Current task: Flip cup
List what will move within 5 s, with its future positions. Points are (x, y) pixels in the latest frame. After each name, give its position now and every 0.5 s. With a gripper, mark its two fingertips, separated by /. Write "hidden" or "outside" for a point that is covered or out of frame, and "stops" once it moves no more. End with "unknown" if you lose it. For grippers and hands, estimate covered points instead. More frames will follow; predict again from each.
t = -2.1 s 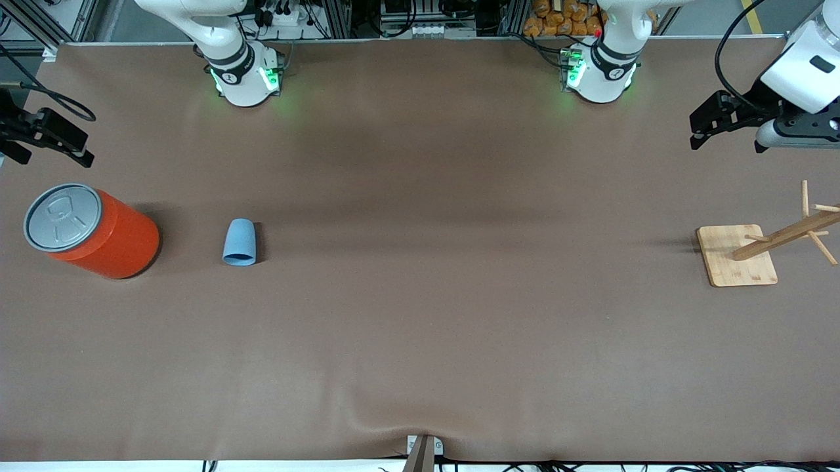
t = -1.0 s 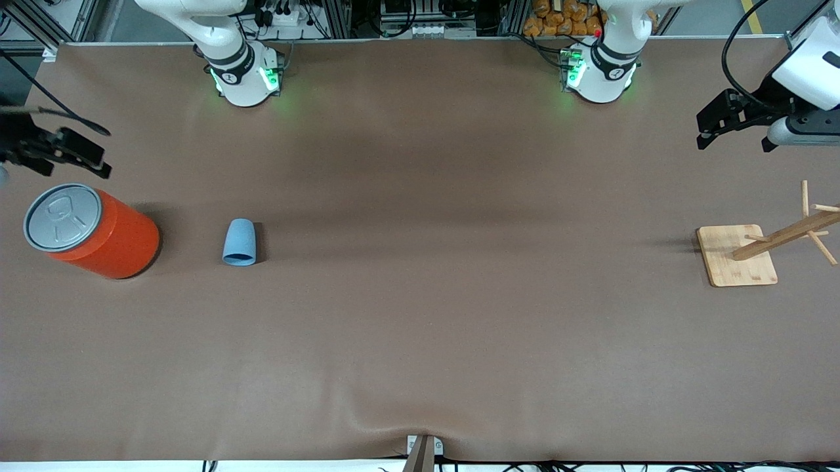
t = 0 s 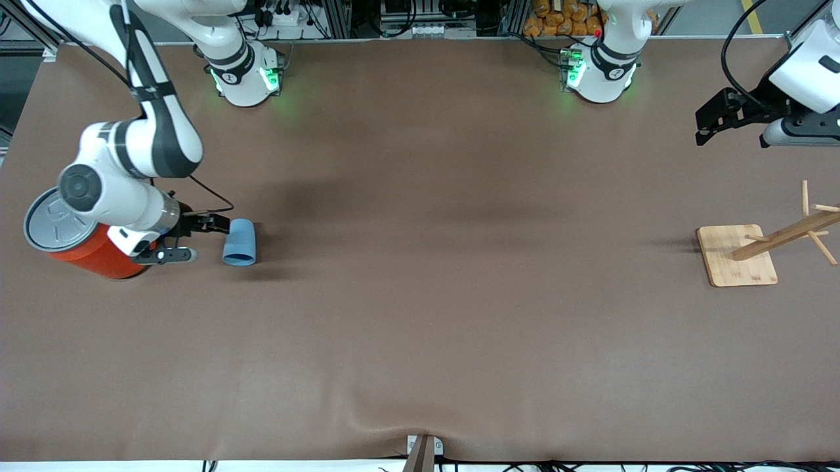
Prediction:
light blue cup: (239, 243) (239, 243) (242, 244) (291, 243) (359, 241) (427, 239) (459, 220) (472, 214) stops
robot's left gripper: (700, 141)/(758, 143) (690, 149)/(747, 152) (686, 155)/(743, 158) (651, 182)/(703, 189) (586, 215)/(628, 225) (557, 222)/(592, 230) (567, 224)/(592, 227) (566, 218)/(581, 223) (555, 218)/(564, 224) (543, 224)/(547, 231) (520, 228)/(522, 236)
robot's right gripper: (188, 232)/(224, 230) (214, 237)/(248, 233) (227, 247)/(255, 242) (234, 255)/(262, 247) (321, 265)/(348, 247) (425, 251)/(439, 226) (471, 223)/(478, 201) (469, 226)/(476, 205) (465, 227)/(474, 200) (459, 206)/(471, 178) (370, 248)/(401, 219)

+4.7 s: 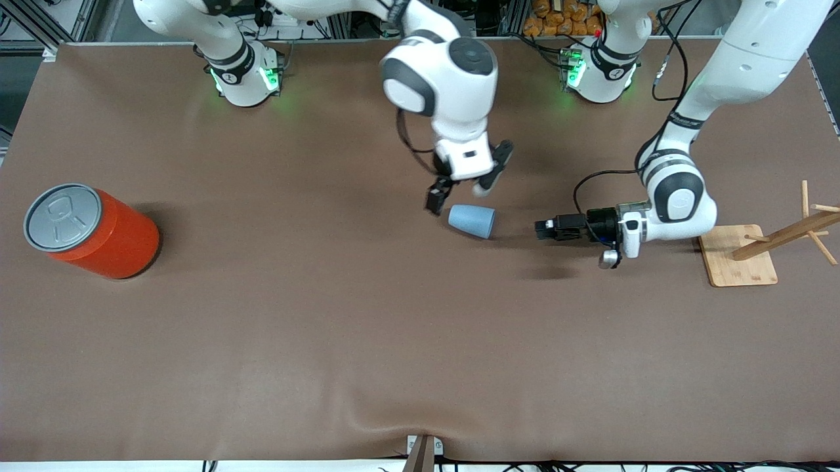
light blue cup: (471, 220) (471, 220) (471, 220) (477, 224) (486, 230) (496, 236) (536, 244) (604, 251) (645, 241) (653, 233) (644, 235)
robot's left gripper: (535, 227)/(536, 235) (506, 227)/(510, 234) (492, 220)/(498, 228) (483, 216)/(489, 224) (476, 219)/(478, 221) (483, 228)/(484, 229) (539, 242)/(540, 243) (603, 249)/(605, 250) (637, 237)/(640, 238) (637, 228)/(640, 229) (631, 235)/(633, 236)
robot's right gripper: (436, 213)/(454, 184) (269, 267)/(315, 242) (110, 255)/(169, 242) (55, 200)/(110, 204) (37, 169)/(89, 175) (34, 168)/(87, 172) (21, 159)/(80, 162) (22, 157)/(81, 158) stops

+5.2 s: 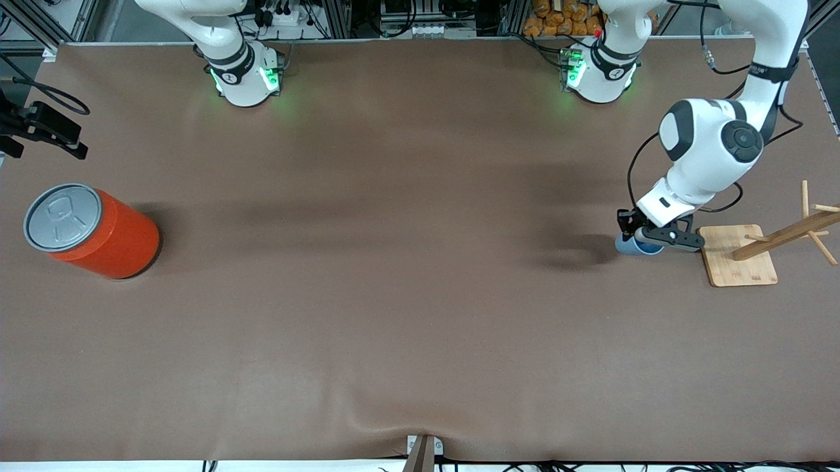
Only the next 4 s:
robot's left gripper: (625, 239)/(627, 239) (617, 249)/(620, 250) (612, 250)/(635, 256) (625, 236)/(665, 245) (652, 214)/(699, 222) (686, 193)/(739, 201) (705, 179)/(761, 185) (722, 188)/(780, 189) (709, 166)/(768, 164)

